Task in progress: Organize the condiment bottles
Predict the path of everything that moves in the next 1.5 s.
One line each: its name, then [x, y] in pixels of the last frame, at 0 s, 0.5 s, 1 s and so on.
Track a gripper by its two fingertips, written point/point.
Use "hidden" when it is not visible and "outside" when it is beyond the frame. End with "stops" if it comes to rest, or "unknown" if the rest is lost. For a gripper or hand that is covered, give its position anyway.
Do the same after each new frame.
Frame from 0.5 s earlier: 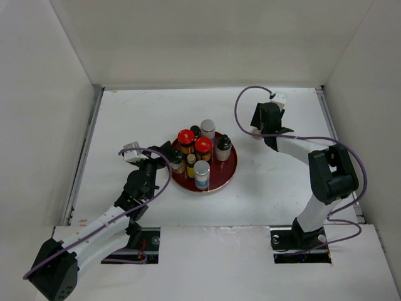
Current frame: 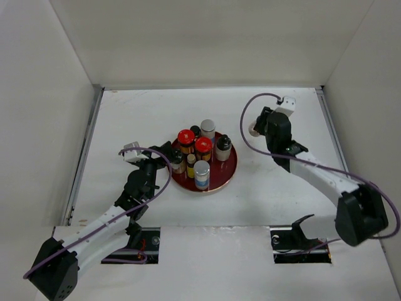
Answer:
small pale spice bottle: [256, 128] [232, 164] [221, 170] [219, 170]
robot's right gripper: [259, 118]/[268, 120] [235, 157]/[244, 156] [220, 161]/[229, 159] [214, 161]/[230, 157]

